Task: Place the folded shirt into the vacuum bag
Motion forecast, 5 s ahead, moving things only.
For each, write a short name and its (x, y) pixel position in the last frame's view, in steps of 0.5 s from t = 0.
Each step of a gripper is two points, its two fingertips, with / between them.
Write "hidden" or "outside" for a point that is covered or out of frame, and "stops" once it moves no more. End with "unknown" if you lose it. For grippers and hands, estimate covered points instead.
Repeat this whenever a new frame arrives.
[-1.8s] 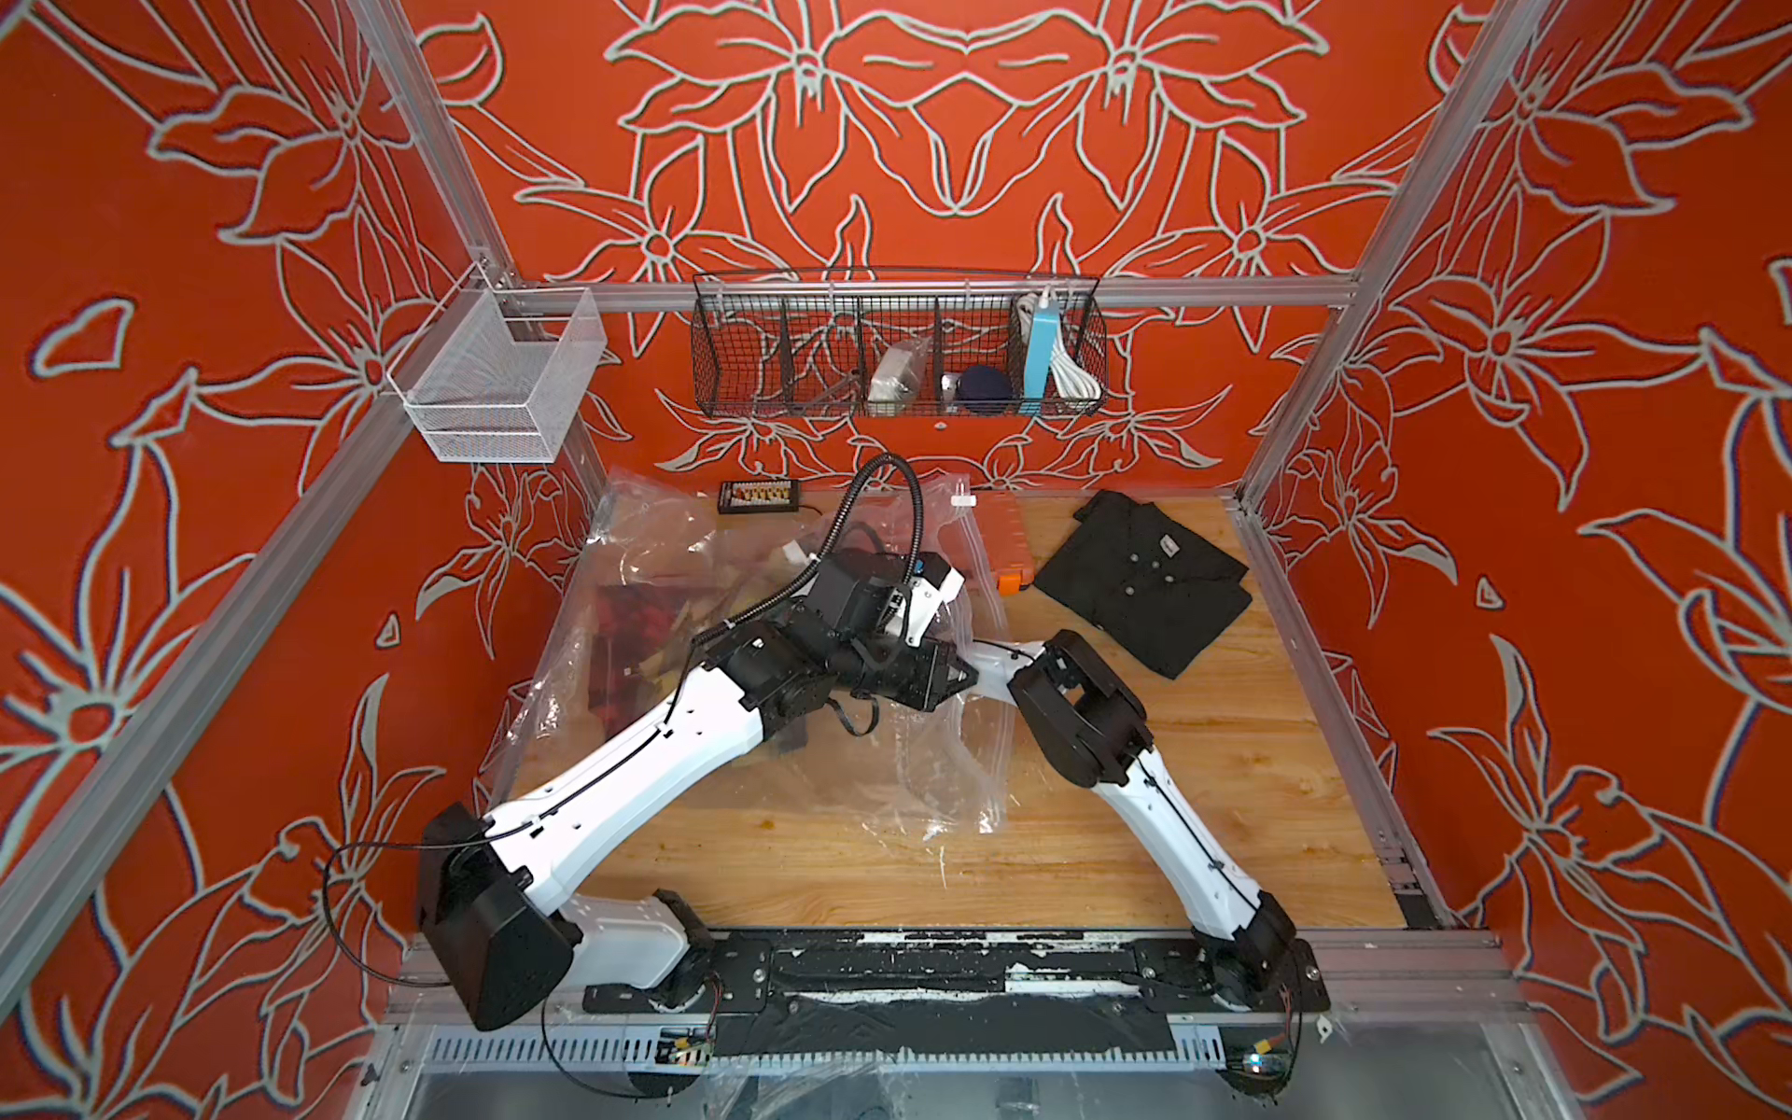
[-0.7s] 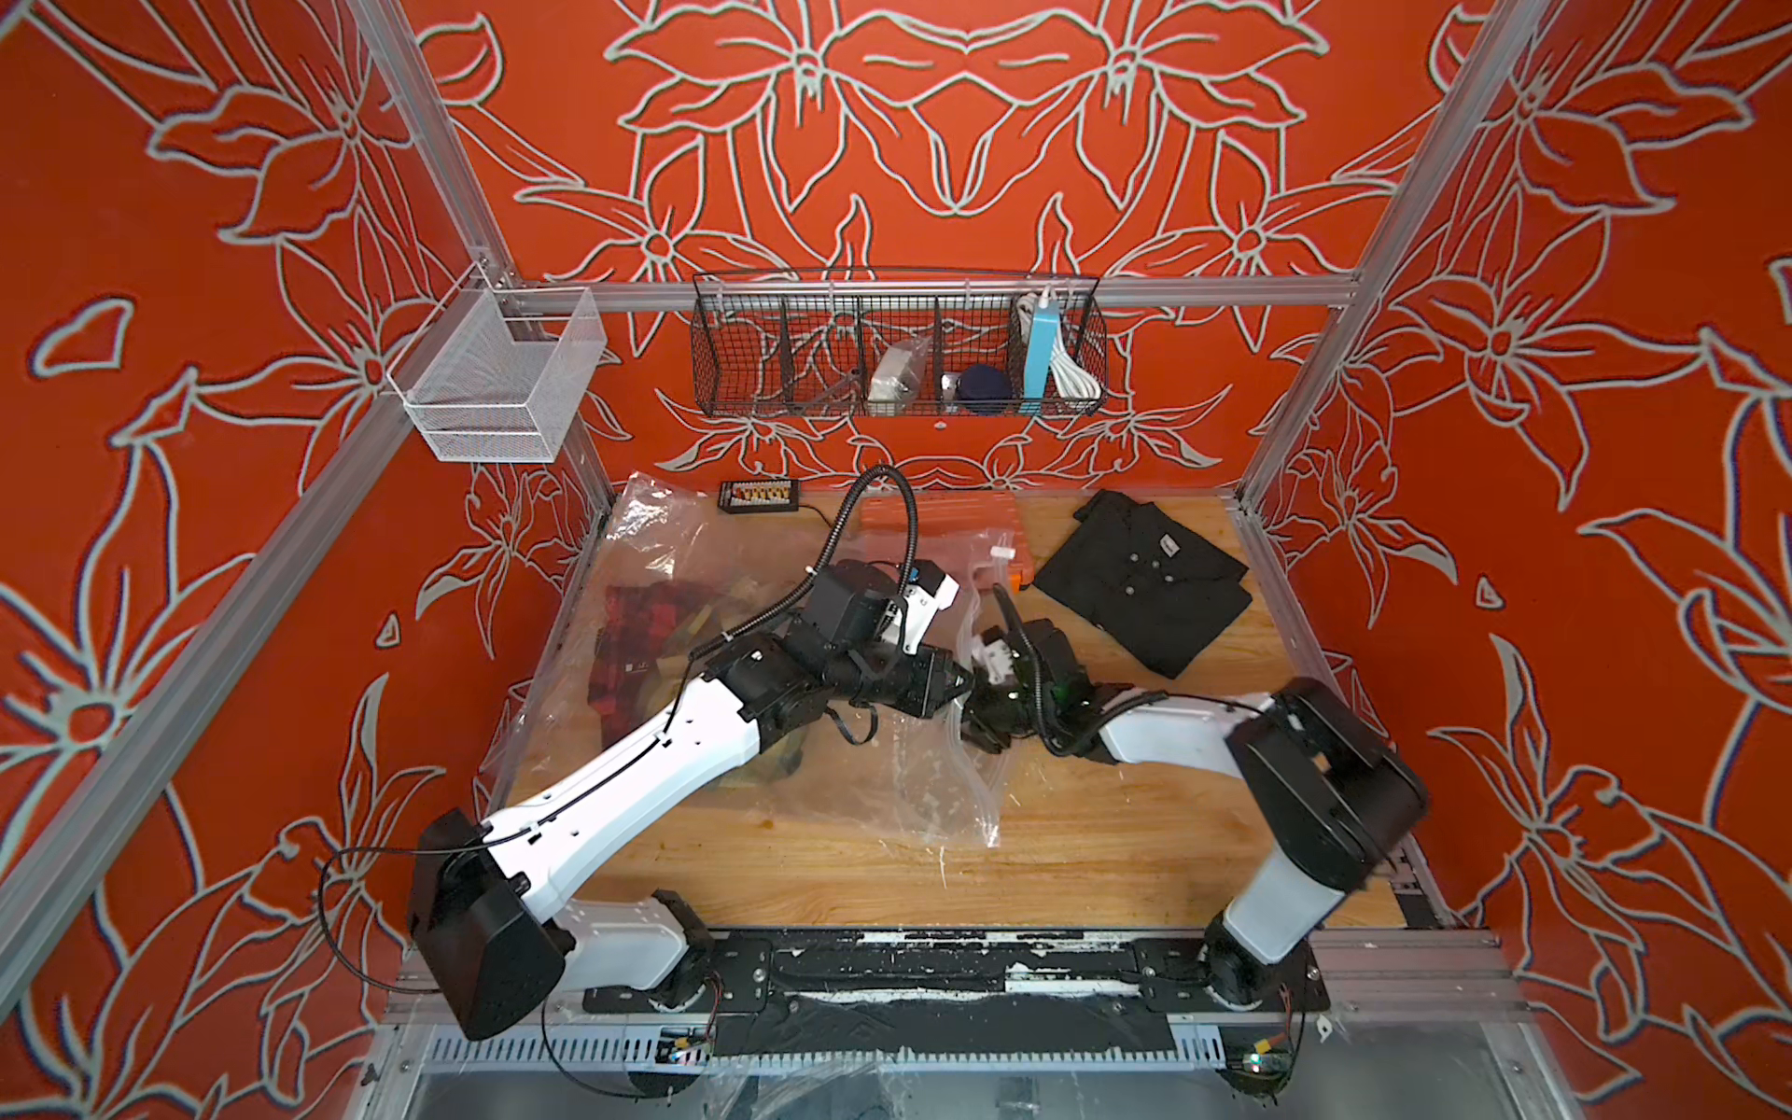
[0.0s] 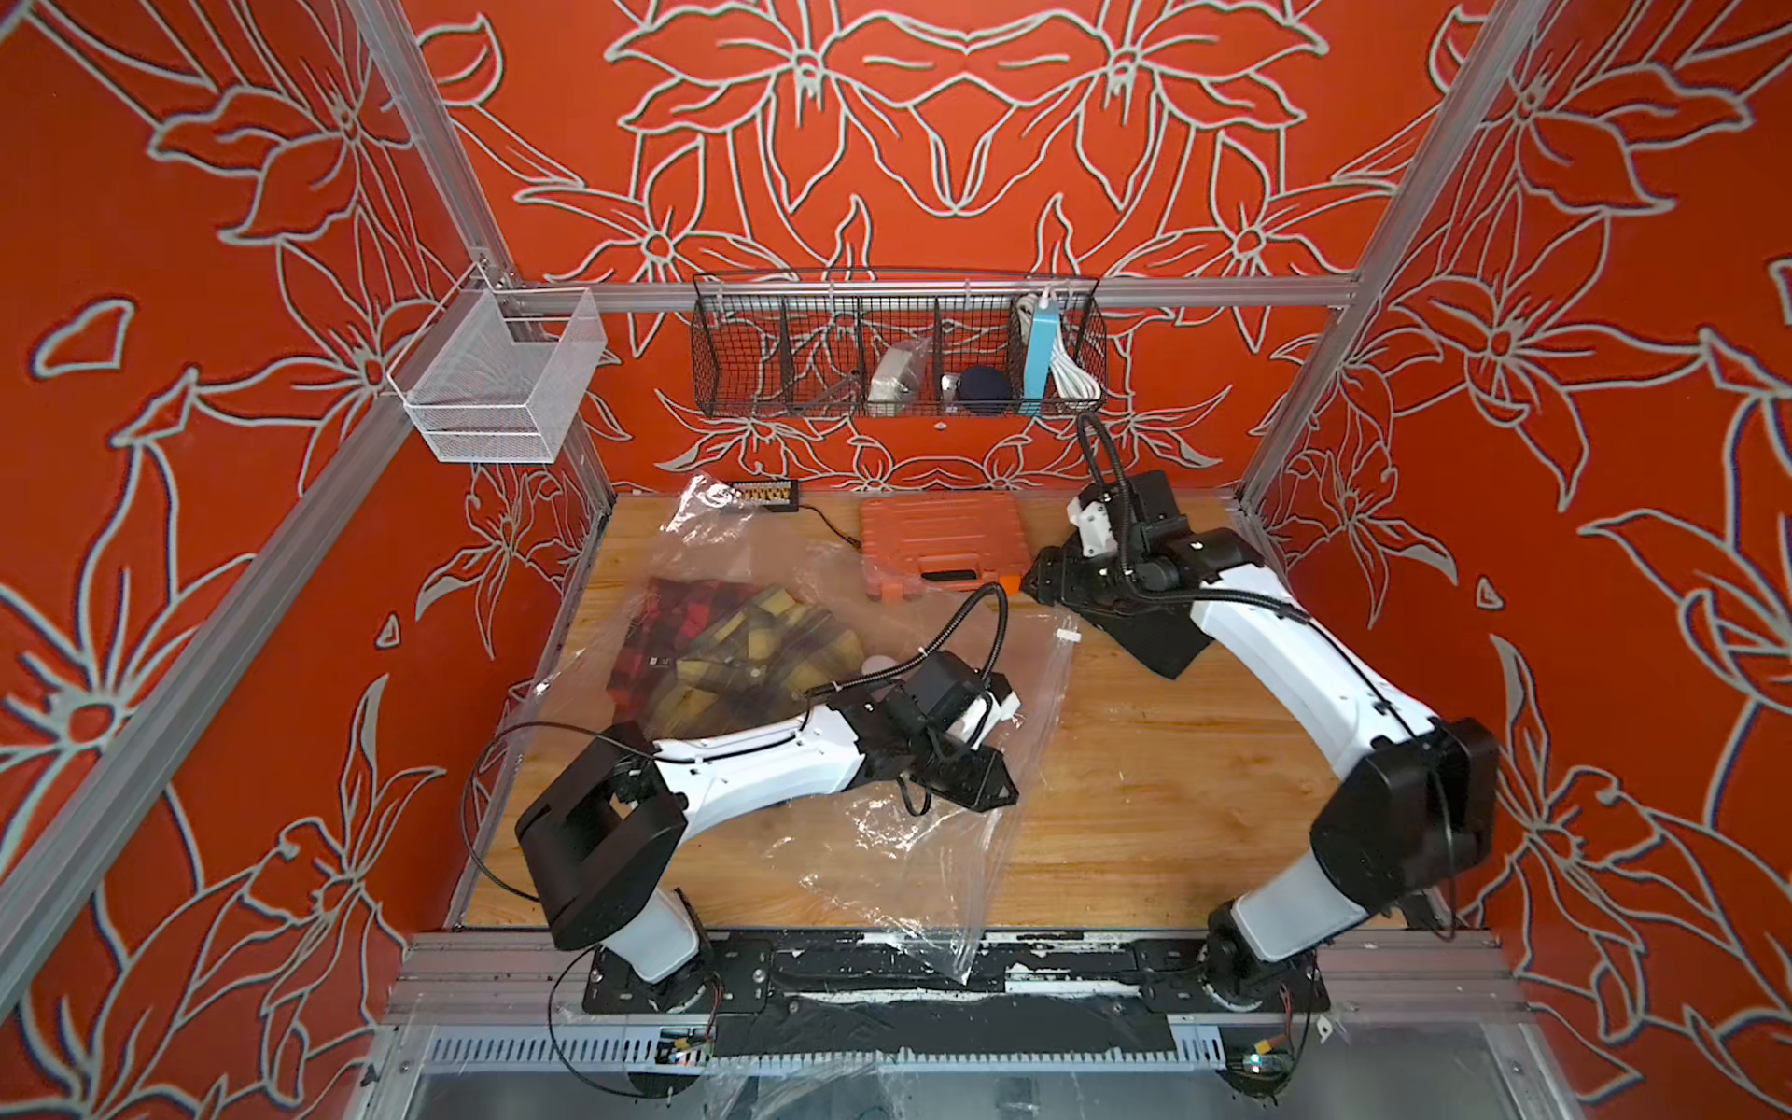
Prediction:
black folded shirt: (1142, 580) (1142, 580) (1142, 580) (1142, 580) (1142, 580) (1141, 586) (1135, 610) (1134, 641) (1142, 673) stops
clear plastic vacuum bag: (804, 708) (804, 712) (802, 712) (787, 700) (793, 688) (795, 686) (795, 686) (796, 686) (792, 688) (777, 690) (767, 689)
red and yellow plaid shirt: (731, 666) (727, 668) (723, 669) (711, 651) (720, 620) (722, 613) (722, 611) (723, 610) (722, 610) (707, 612) (692, 615)
left gripper: (1016, 792)/(1005, 806) (908, 776)/(881, 792) (853, 768)/(819, 785) (828, 745)/(799, 759) (823, 701)/(795, 722) (868, 696)/(842, 723) (965, 670)/(945, 691) (1045, 659)/(1030, 676) (1026, 708)/(1010, 724) (986, 723)/(969, 737) (1017, 677)/(993, 692)
right gripper: (1025, 577)/(1039, 599) (1005, 573)/(1015, 597) (995, 605)/(1009, 622) (1010, 656)/(1033, 668) (1061, 635)/(1086, 651) (1101, 585)/(1121, 605) (1095, 625)/(1113, 647) (1093, 671)/(1110, 692) (1120, 694)/(1140, 716) (1149, 675)/(1168, 701) (1157, 679)/(1176, 704)

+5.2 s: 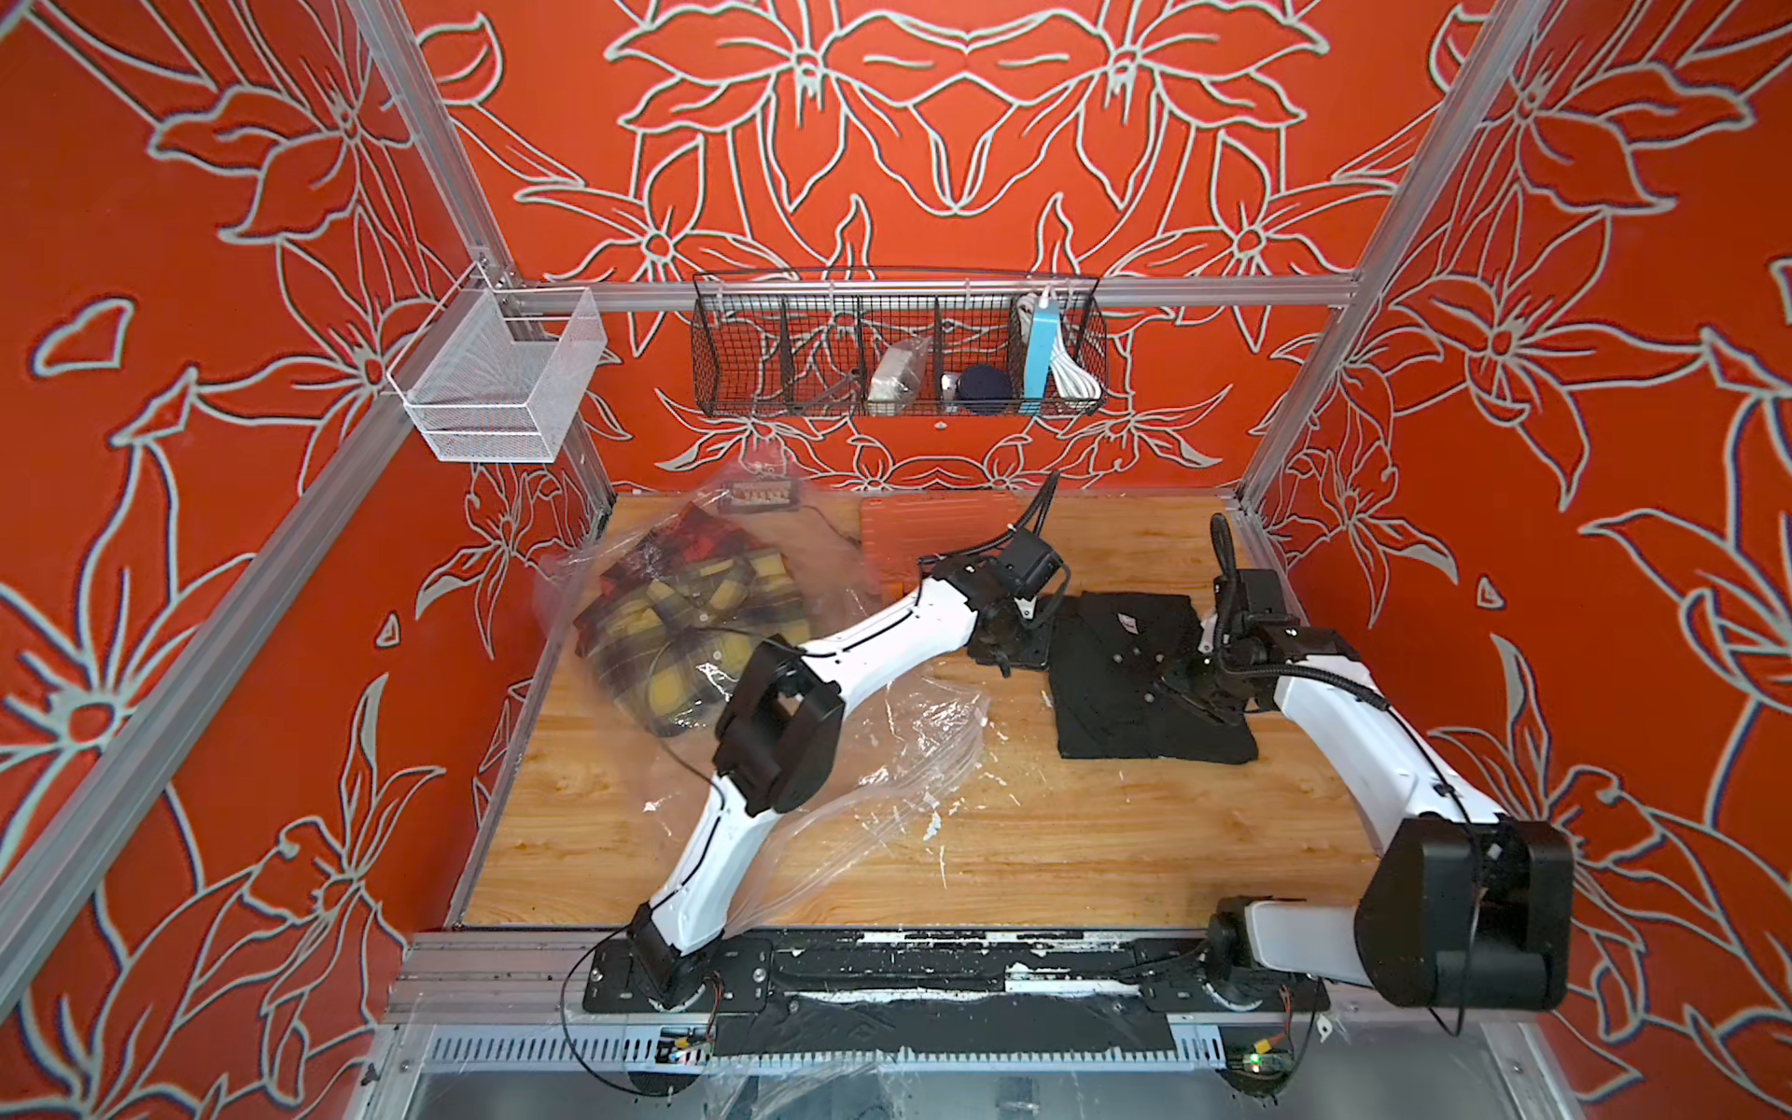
black folded shirt: (1142, 675) (1142, 675) (1145, 675) (1158, 677) (1107, 675) (1103, 675) (1103, 676) (1101, 693) (1103, 753) stops
left gripper: (1039, 655)/(1008, 672) (1063, 646)/(1035, 663) (1077, 649)/(1052, 666) (1086, 647)/(1063, 661) (1016, 647)/(993, 658) (1013, 636)/(988, 648) (1073, 671)/(1048, 680) (1058, 710)/(1033, 720) (1050, 743)/(1022, 751) (991, 672)/(960, 680) (955, 705)/(922, 716)
right gripper: (1159, 678)/(1179, 703) (1166, 682)/(1183, 705) (1170, 686)/(1187, 708) (1183, 691)/(1200, 714) (1176, 668)/(1193, 693) (1171, 661)/(1188, 684) (1170, 676)/(1186, 699) (1168, 687)/(1184, 710) (1176, 693)/(1190, 720) (1088, 680)/(1107, 703) (992, 681)/(1012, 700)

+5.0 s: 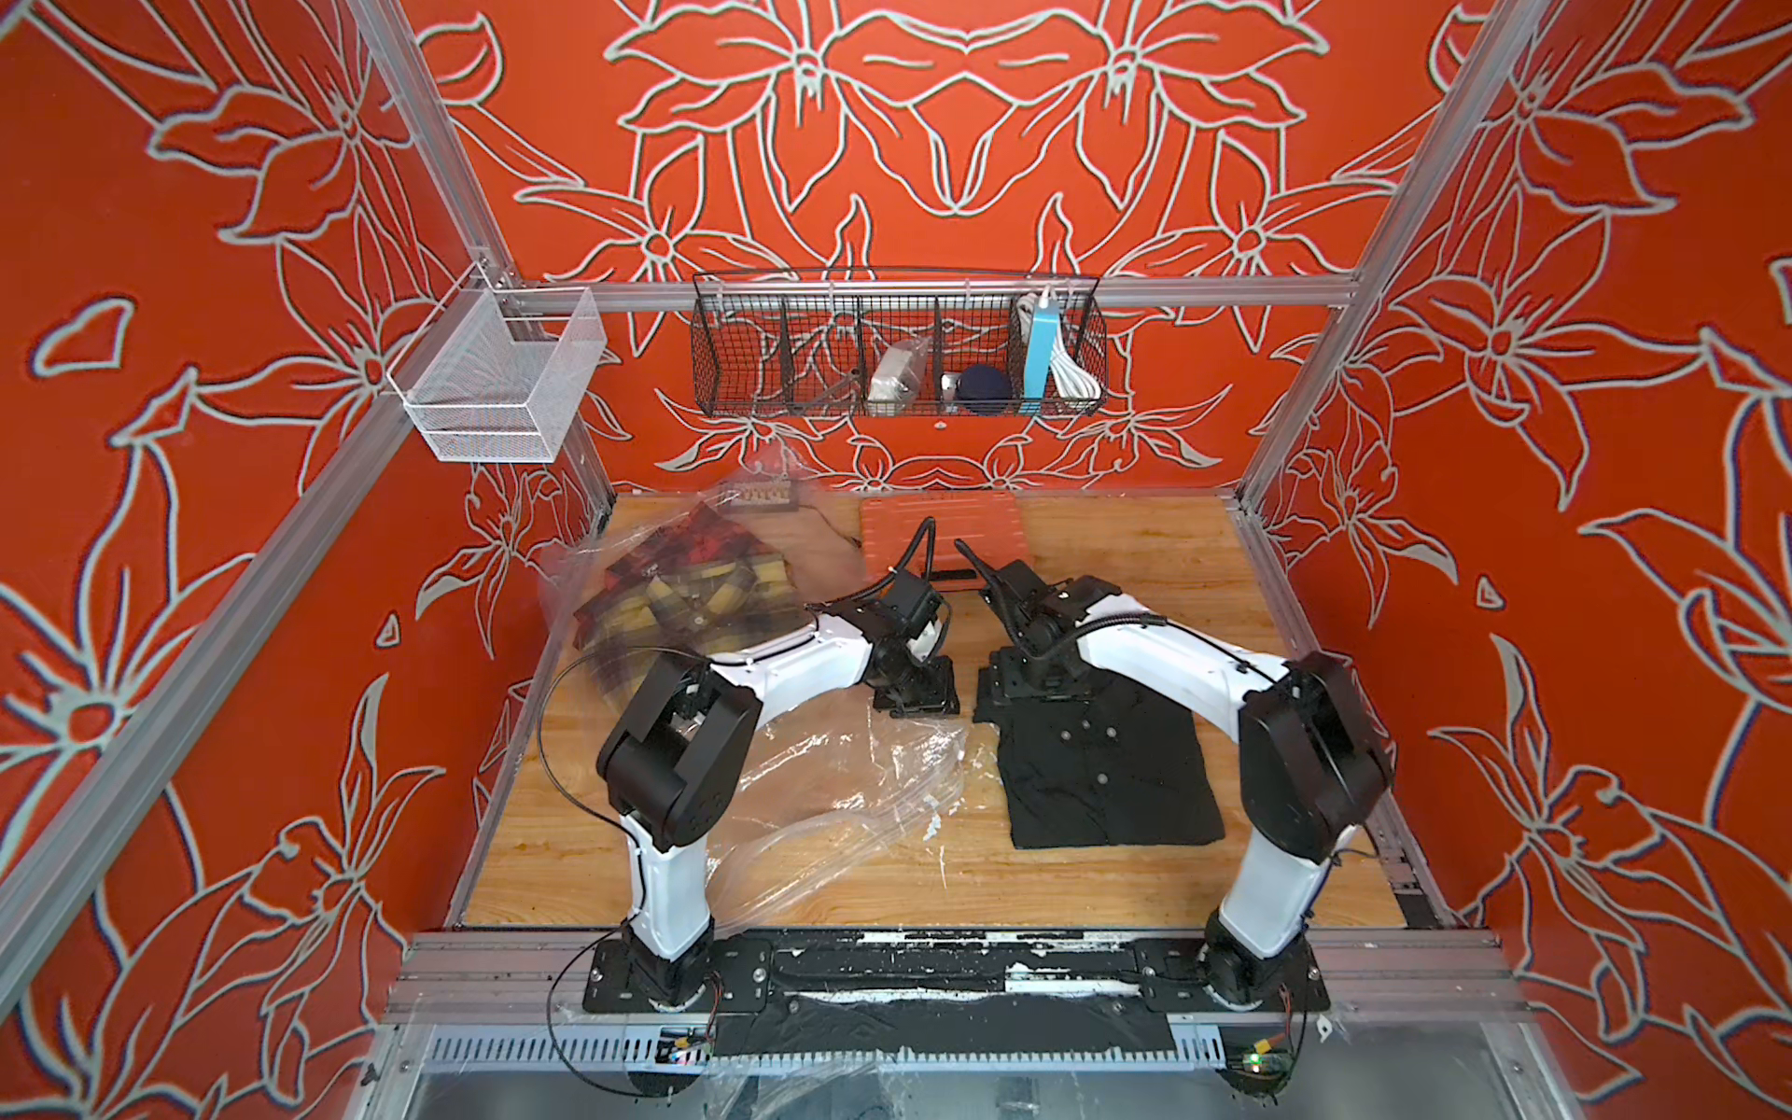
black folded shirt: (1103, 753) (1103, 753) (1103, 753) (1103, 751) (1105, 749) (1113, 748) (1112, 743) (1107, 757) (1102, 755) (1082, 736) (1067, 722)
left gripper: (955, 706)/(921, 717) (960, 700)/(927, 711) (973, 681)/(941, 692) (985, 684)/(959, 697) (1005, 687)/(987, 701) (1025, 723)/(1006, 737) (1011, 736)/(993, 750) (1001, 719)/(984, 733) (985, 684)/(968, 698) (982, 672)/(964, 686) (972, 669)/(949, 683)
right gripper: (991, 680)/(1011, 700) (1011, 689)/(1030, 706) (1044, 693)/(1064, 710) (1086, 694)/(1103, 711) (1108, 691)/(1123, 709) (1121, 686)/(1133, 706) (1111, 681)/(1124, 701) (1046, 700)/(1065, 719) (1041, 675)/(1060, 695) (1093, 691)/(1111, 714) (1137, 699)/(1154, 724)

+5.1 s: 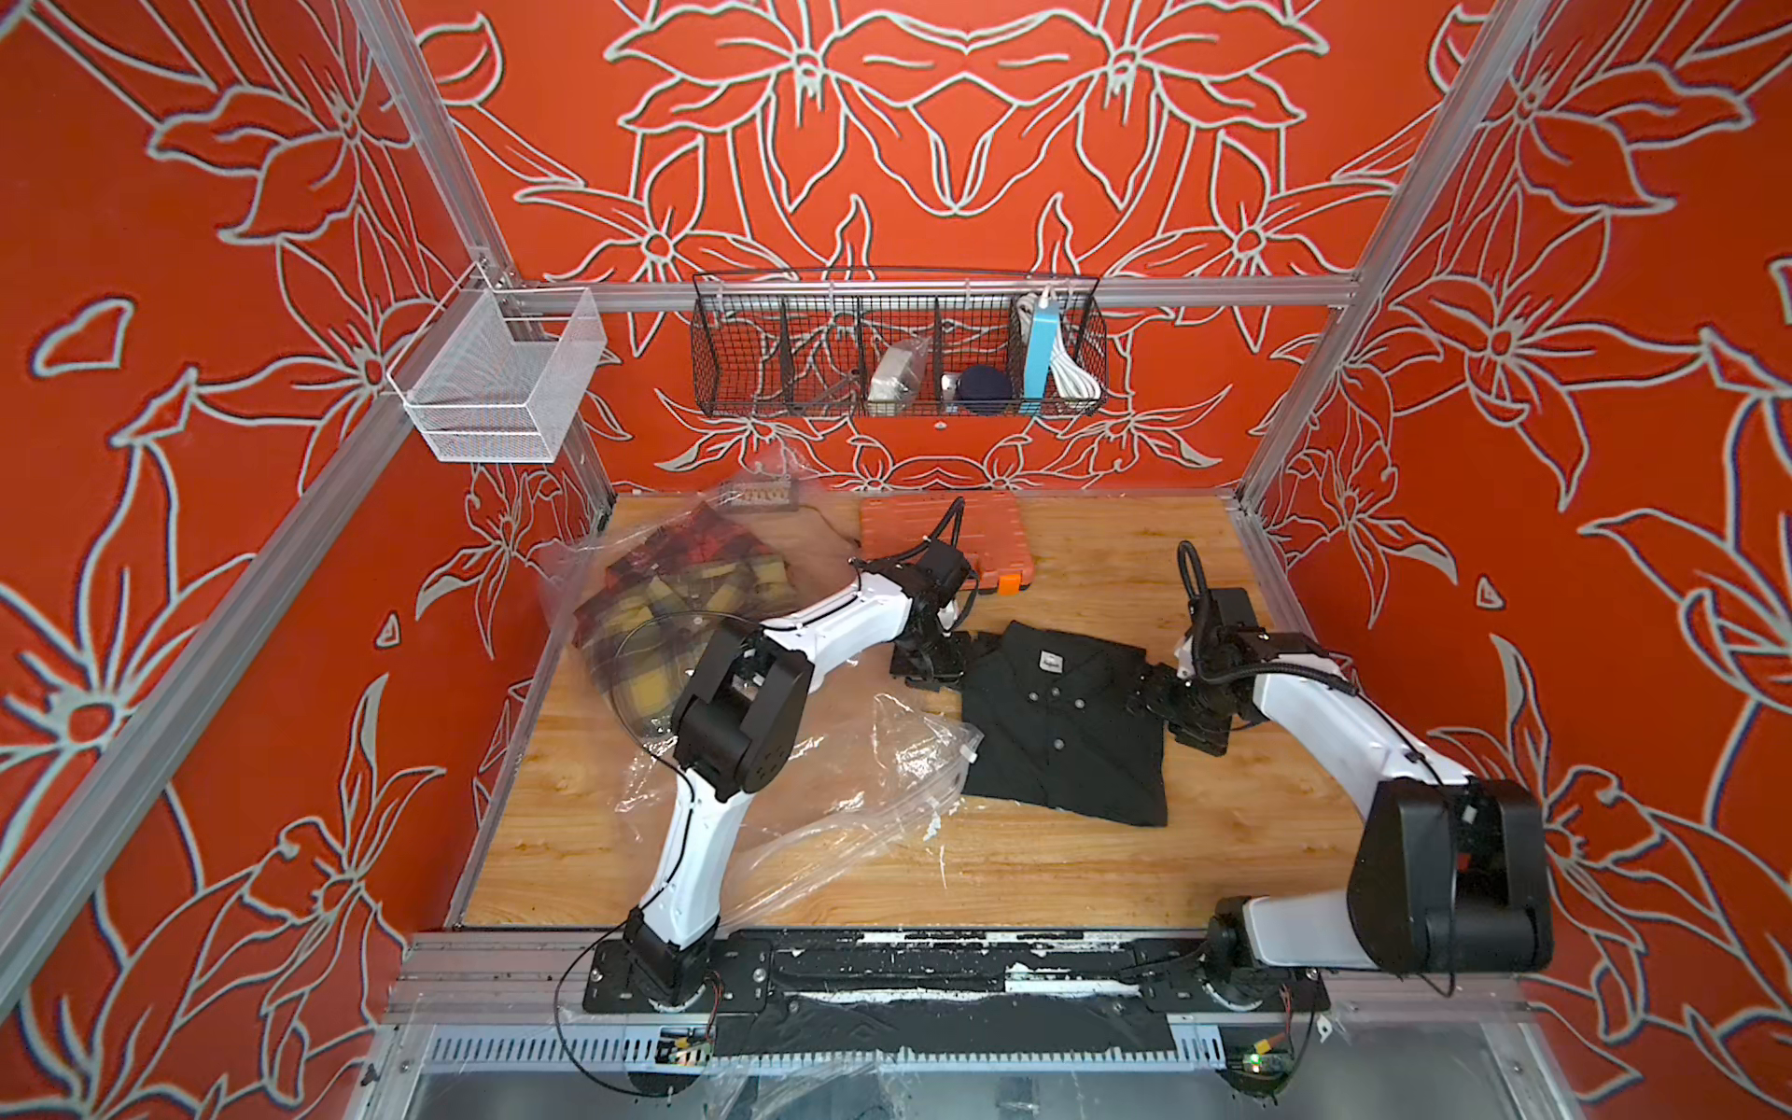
black folded shirt: (1067, 722) (1067, 721) (1069, 715) (1076, 712) (1065, 711) (1061, 711) (1061, 711) (987, 704) (886, 695) (909, 707) (923, 695)
red and yellow plaid shirt: (692, 616) (692, 616) (692, 616) (692, 616) (692, 616) (692, 616) (692, 616) (692, 616) (692, 616) (700, 611) (724, 595)
left gripper: (963, 675)/(938, 689) (1032, 687)/(1008, 701) (1028, 708)/(1008, 720) (1011, 710)/(994, 721) (1003, 706)/(986, 717) (956, 711)/(936, 724) (898, 722)/(874, 738) (813, 717)/(786, 736) (720, 706)/(689, 729) (732, 711)/(696, 736) (765, 664)/(726, 689)
right gripper: (1142, 694)/(1159, 720) (1134, 702)/(1153, 723) (1127, 689)/(1145, 709) (1117, 682)/(1134, 699) (1068, 685)/(1085, 702) (1047, 689)/(1064, 705) (1036, 689)/(1053, 703) (962, 682)/(978, 697) (866, 673)/(880, 689) (893, 688)/(907, 705) (914, 684)/(928, 700)

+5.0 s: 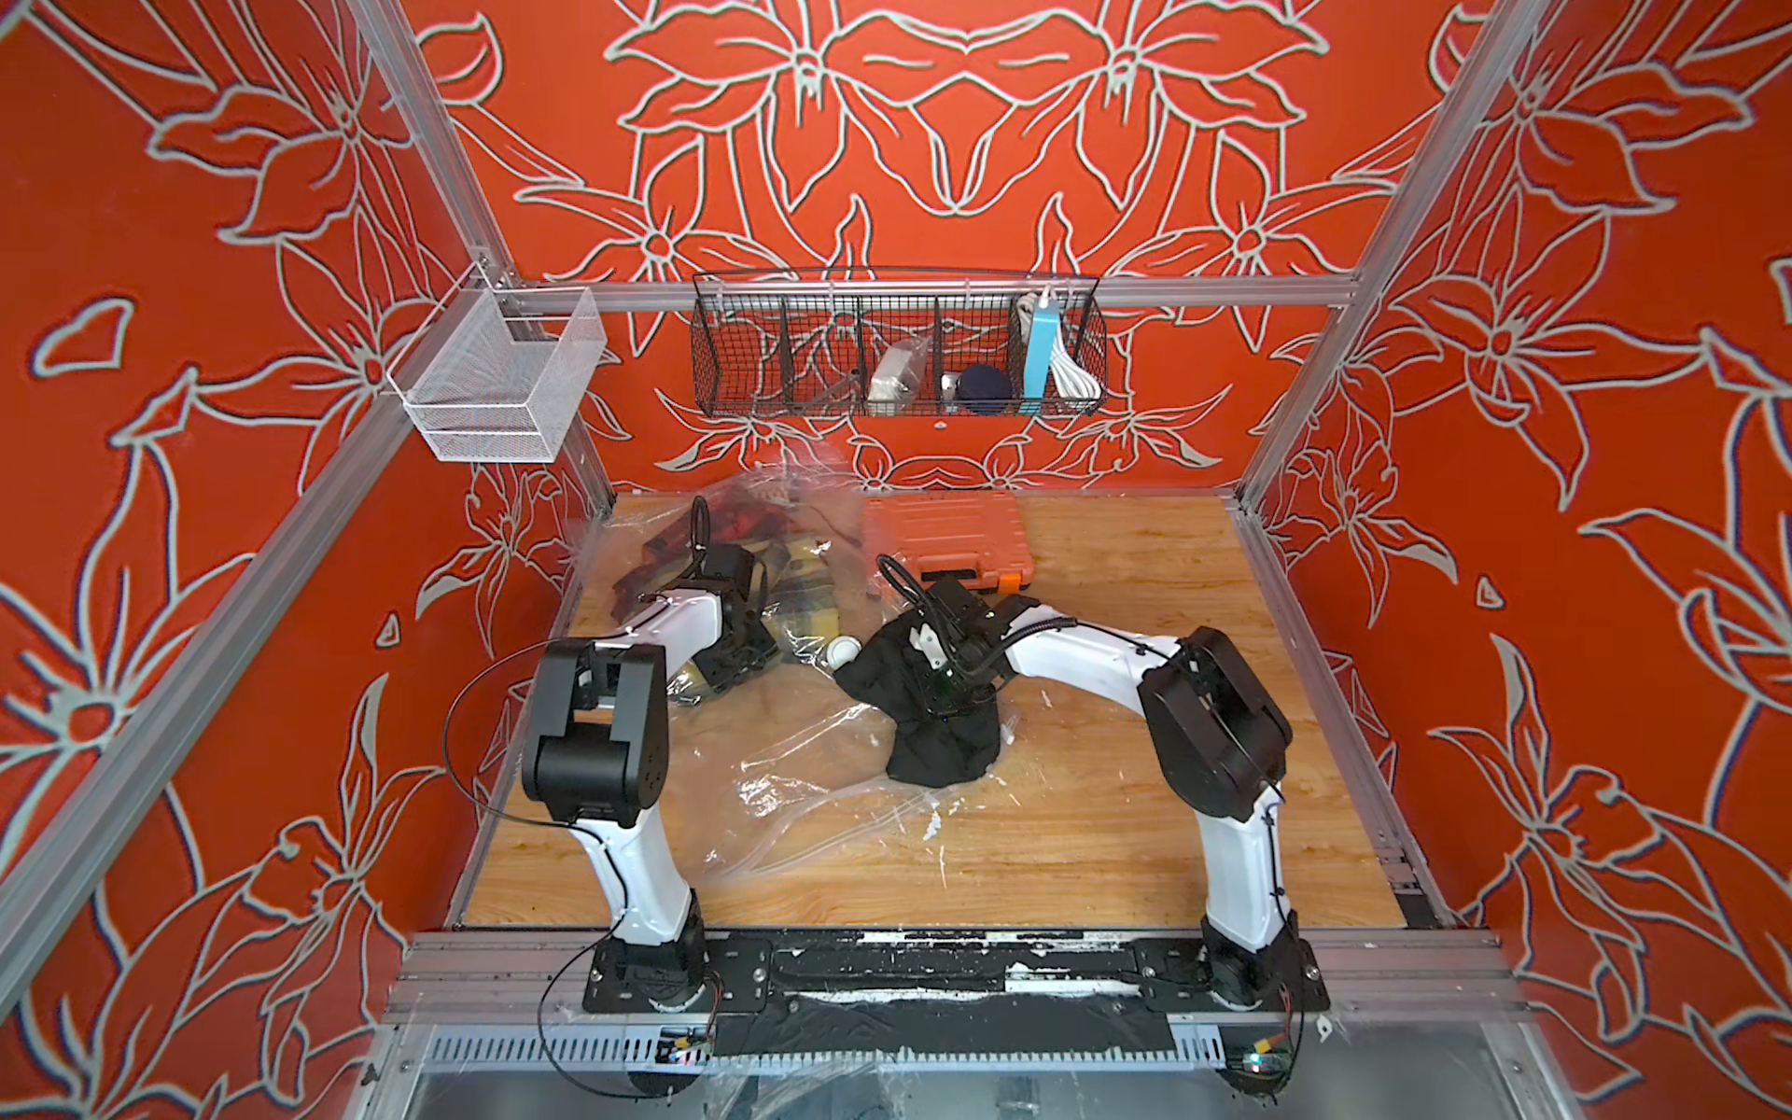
black folded shirt: (924, 694) (918, 675) (1014, 616) (1037, 666) (1060, 715) (991, 761) (932, 789) (895, 806) (887, 772) (871, 752) (865, 748)
clear plastic vacuum bag: (787, 680) (790, 672) (790, 669) (790, 669) (790, 669) (788, 662) (786, 652) (784, 643) stops
left gripper: (767, 661)/(728, 686) (770, 636)/(731, 661) (868, 739)/(843, 756) (876, 765)/(850, 779) (883, 790)/(858, 802) (881, 741)/(863, 752) (877, 707)/(863, 718) stops
right gripper: (916, 683)/(930, 700) (910, 661)/(924, 678) (1025, 616)/(1039, 633) (1048, 662)/(1062, 679) (1071, 708)/(1085, 724) (1004, 754)/(1018, 771) (937, 777)/(951, 793) (884, 783)/(898, 800) (877, 752)/(891, 768) (851, 730)/(865, 746) (836, 720)/(850, 737)

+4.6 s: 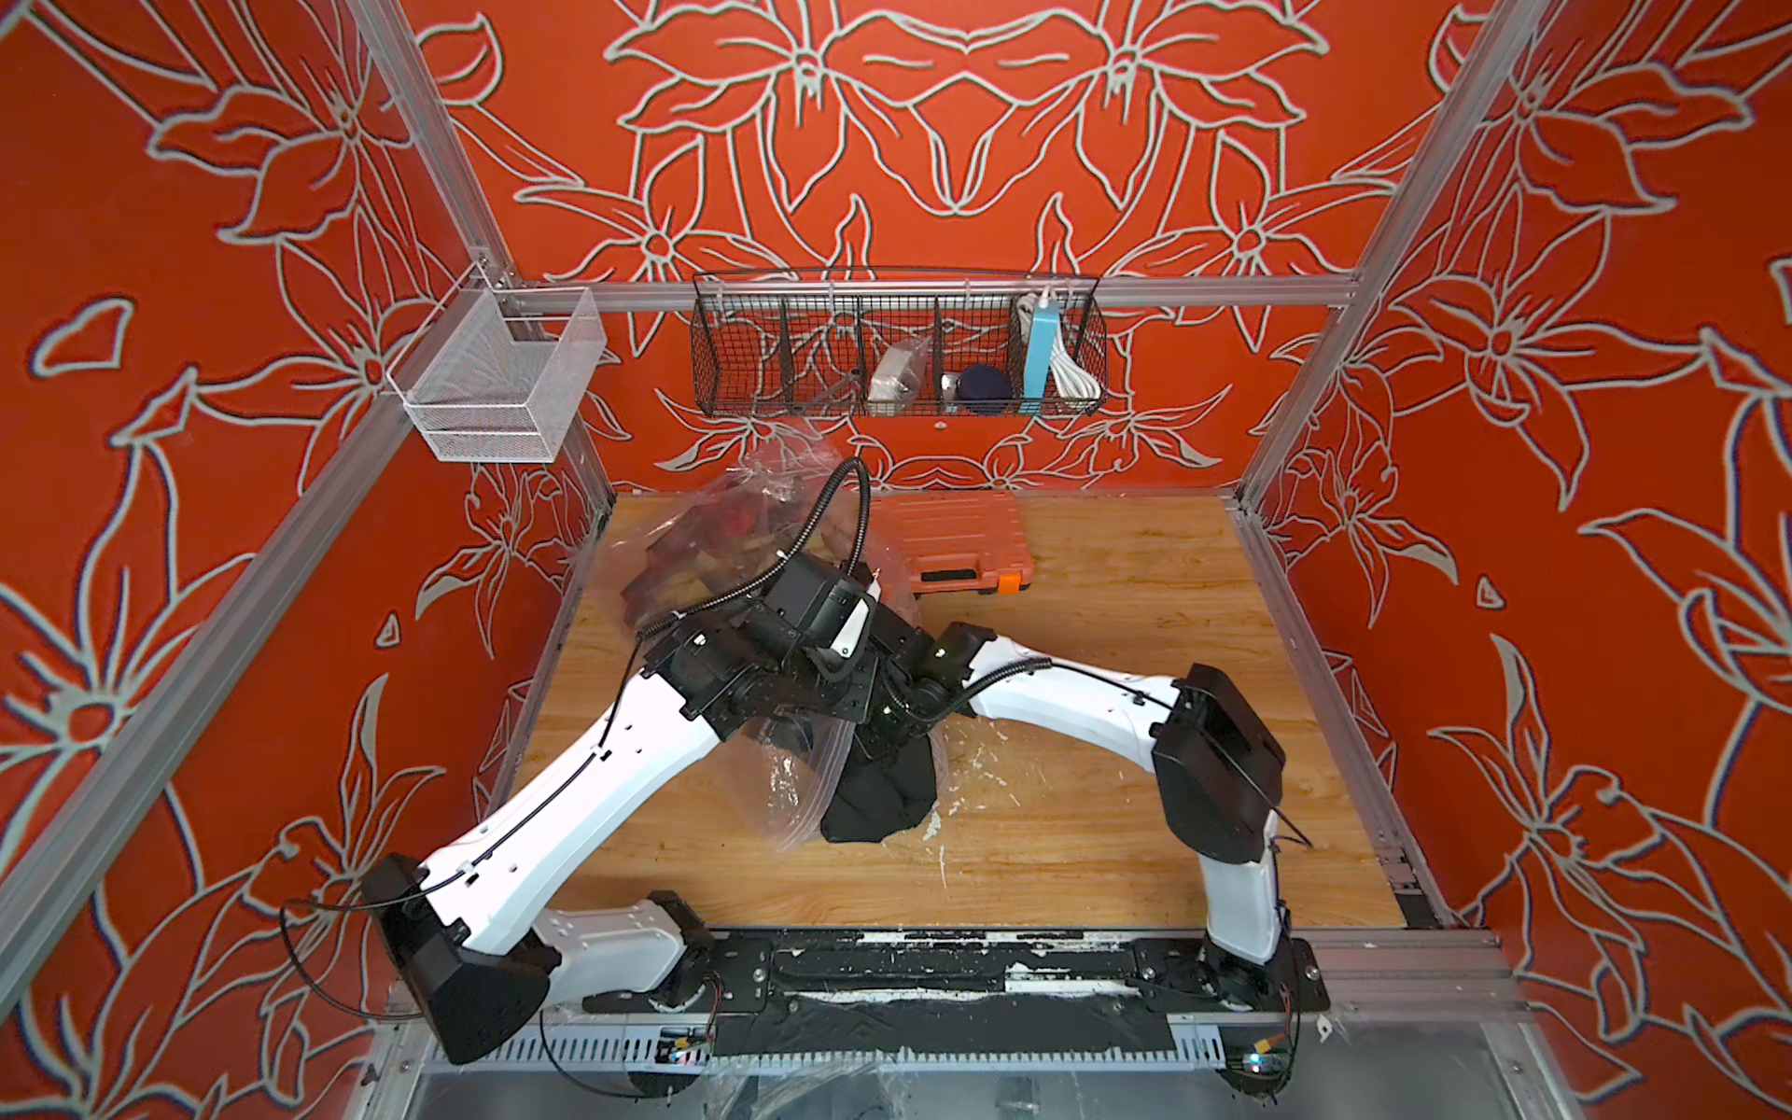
clear plastic vacuum bag: (773, 633) (775, 635) (776, 634) (781, 638) (787, 643) (791, 645) (795, 646) (798, 647) (800, 648) (811, 657) (815, 664)
left gripper: (865, 703)/(851, 714) (871, 709)/(857, 720) (880, 711)/(866, 722) (885, 720)/(871, 731) (897, 727)/(883, 738) (910, 731)/(896, 742) (920, 735)/(906, 746) (930, 739)/(916, 750) (918, 742)/(904, 753) (922, 764)/(908, 776) (925, 788)/(904, 807)
right gripper: (846, 725)/(860, 742) (834, 719)/(848, 736) (869, 715)/(885, 735) (921, 719)/(936, 746) (961, 764)/(979, 790) (960, 779)/(979, 802) (932, 758)/(949, 780) (904, 736)/(918, 759) (935, 739)/(958, 764) (1014, 714)/(1050, 740) (1030, 659)/(1069, 682)

